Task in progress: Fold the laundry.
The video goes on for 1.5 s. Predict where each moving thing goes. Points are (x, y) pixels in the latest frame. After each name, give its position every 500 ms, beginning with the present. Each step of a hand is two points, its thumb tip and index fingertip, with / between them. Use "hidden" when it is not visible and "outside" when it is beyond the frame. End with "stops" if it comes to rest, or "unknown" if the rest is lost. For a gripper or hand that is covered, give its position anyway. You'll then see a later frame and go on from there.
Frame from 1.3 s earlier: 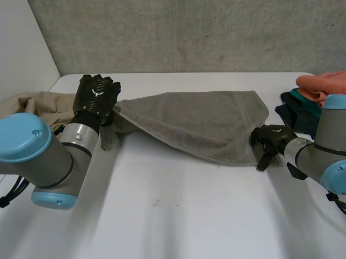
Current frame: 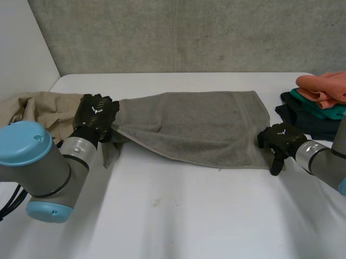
gray towel: (195, 129) (189, 126) (203, 132) (212, 139)
left robot hand: (110, 132)/(114, 125) (110, 132)/(114, 125) (114, 160)/(115, 153) (112, 173)/(116, 165)
right robot hand: (274, 173)/(261, 146) (268, 142)/(264, 133) (316, 149)/(316, 138) (337, 158)/(339, 146)

